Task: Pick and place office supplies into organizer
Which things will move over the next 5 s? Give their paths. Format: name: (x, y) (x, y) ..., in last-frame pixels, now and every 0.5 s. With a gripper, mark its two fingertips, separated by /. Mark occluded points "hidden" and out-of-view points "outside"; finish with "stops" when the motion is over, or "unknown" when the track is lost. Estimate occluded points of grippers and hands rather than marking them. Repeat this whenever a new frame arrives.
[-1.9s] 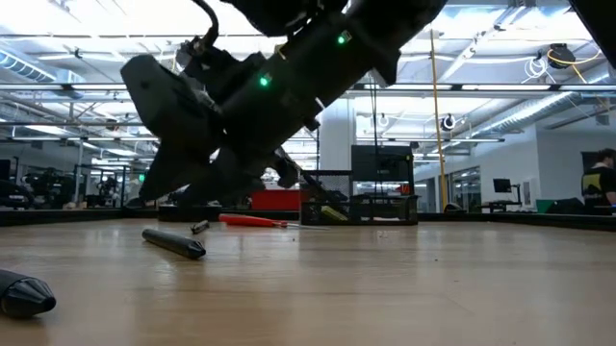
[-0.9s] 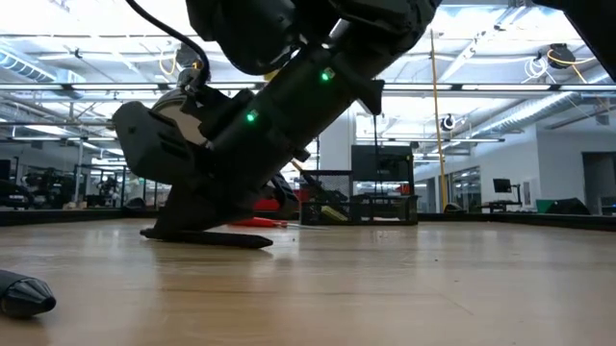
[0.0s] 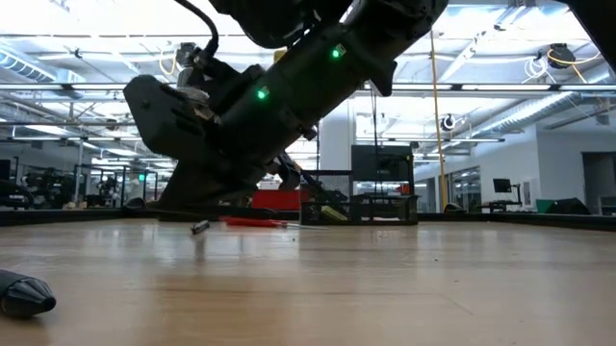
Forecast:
black pen: (200, 212) (229, 98) hidden hidden hidden hidden hidden hidden hidden hidden hidden
robot's right gripper: (170, 204)/(174, 205) (185, 100)/(188, 101) outside outside outside outside outside outside outside outside outside

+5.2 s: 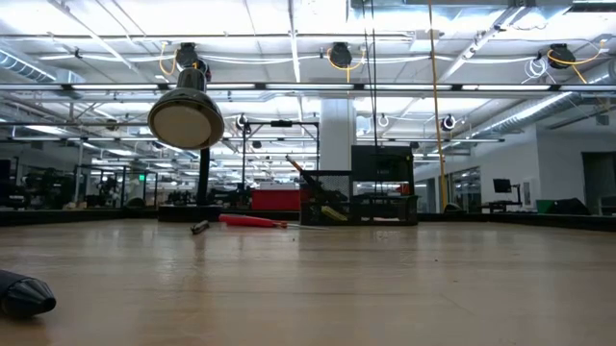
black pen: hidden hidden (322, 87) (320, 128) (326, 153) (331, 185) (332, 191) stops
robot's left gripper: outside outside (320, 61)/(322, 60) (323, 94)/(325, 93) (332, 116)/(335, 115) (334, 114)/(340, 112) (334, 20)/(339, 13) outside outside outside (34, 94)/outside
robot's right gripper: outside outside outside outside outside outside outside outside (332, 25)/(338, 41) (338, 24)/(342, 41) (347, 39)/(350, 56)

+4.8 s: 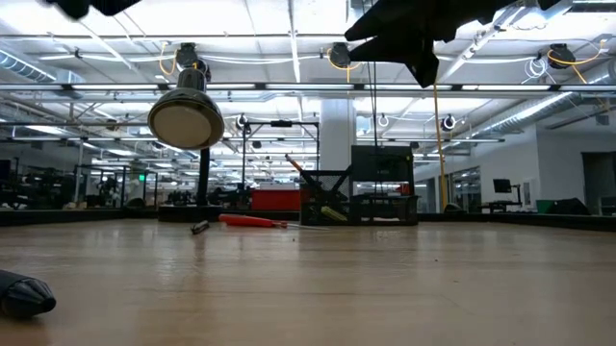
black pen: (17, 293) (17, 293) (17, 293) (17, 293) (19, 293) (42, 284) (119, 252) (154, 239) (190, 225) (254, 203) (338, 139)
robot's left gripper: (83, 16)/outside outside outside outside outside outside outside outside (94, 230)/(86, 232) (200, 214)/(200, 214) (313, 159)/(318, 154)
robot's right gripper: (346, 40)/(350, 57) (348, 37)/(351, 54) (351, 37)/(354, 55) (353, 35)/(355, 53) (353, 35)/(355, 53) (360, 54)/(363, 73) (359, 52)/(362, 71) (359, 53)/(362, 72) (363, 55)/(364, 73) (358, 47)/(360, 65) (366, 43)/(369, 61)

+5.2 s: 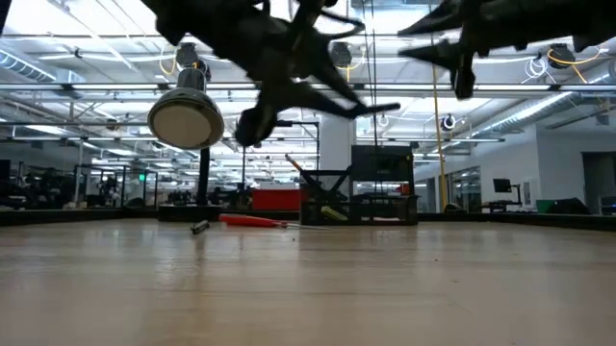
black pen: (372, 110) (389, 76) (406, 43) (403, 50) (401, 50) (404, 45) (406, 43) (407, 46) (408, 50) (411, 39) (400, 34)
robot's left gripper: (353, 119)/(358, 112) (396, 32)/(398, 24) (395, 20)/(397, 12) (396, 13)/(397, 7) (397, 16)/(398, 11) (399, 8)/(399, 3) (399, 3)/outside (399, 1)/outside (398, 2)/outside (393, 9)/outside outside
robot's right gripper: (394, 39)/(395, 55) (421, 16)/(418, 27) outside (446, 25)/(433, 12) (426, 41)/(414, 27) (404, 46)/(395, 33) (396, 41)/(390, 33) (389, 40)/(388, 38) (389, 41)/(389, 40) (401, 27)/(401, 27) (393, 5)/(393, 7)

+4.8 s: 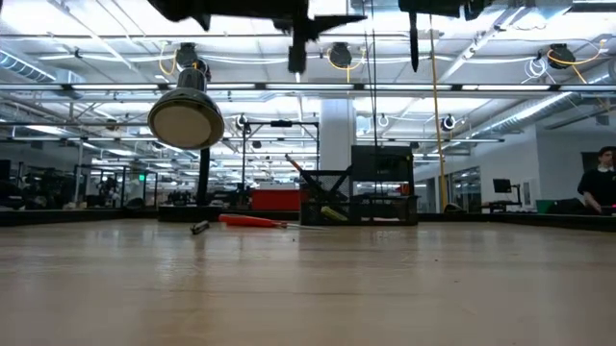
black pen: (413, 28) (381, 43) (346, 90) (339, 122) (331, 153) (327, 183) (321, 191) stops
robot's left gripper: (372, 18)/outside (257, 4)/outside outside outside outside outside outside outside (207, 66)/(217, 54) (199, 134)/(216, 126) (197, 206)/(215, 201)
robot's right gripper: (400, 7)/(401, 8) (372, 27)/(373, 29) (341, 78)/(343, 79) (323, 118)/(325, 119) (322, 139)/(325, 140) (325, 145)/(329, 147) (322, 137)/(326, 139) (298, 91)/(302, 95) (319, 38)/(321, 44) outside outside

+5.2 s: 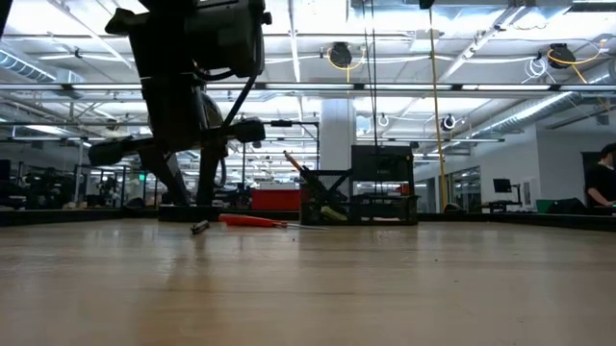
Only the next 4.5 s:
slim black and silver pen: (199, 227) (199, 227) (200, 227) (206, 227) (226, 221) (270, 188) (320, 150) (342, 131) (346, 125) (350, 118)
robot's left gripper: (192, 211)/(210, 207) (185, 216)/(204, 213) (189, 241)/(208, 238) (201, 241)/(207, 241) (225, 224)/(226, 224) (267, 204)/(268, 203) (331, 147)/(332, 146) (349, 121)/(350, 119) (352, 115)/(354, 113) (353, 116)/(355, 112)
robot's right gripper: outside outside outside outside outside outside/(383, 3) (388, 53)/(388, 65) (366, 81)/(370, 113) (352, 98)/(358, 135) (343, 101)/(348, 137)

